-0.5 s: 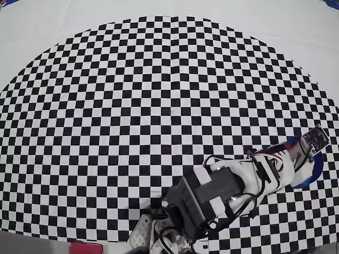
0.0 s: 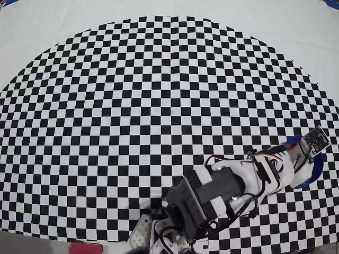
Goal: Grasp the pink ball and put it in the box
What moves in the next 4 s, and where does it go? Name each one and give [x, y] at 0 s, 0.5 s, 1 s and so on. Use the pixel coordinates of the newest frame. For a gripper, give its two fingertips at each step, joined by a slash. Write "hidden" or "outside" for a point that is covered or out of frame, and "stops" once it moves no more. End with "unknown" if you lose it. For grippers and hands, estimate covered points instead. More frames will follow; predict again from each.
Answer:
gripper: [327, 147]/[322, 139] [327, 147]/[319, 136] [326, 144]/[314, 126] [333, 99]/[331, 95] [265, 56]/[264, 56] [195, 58]/[194, 58] [178, 80]/[178, 80] [170, 102]/[170, 102] [166, 113]/[166, 113]

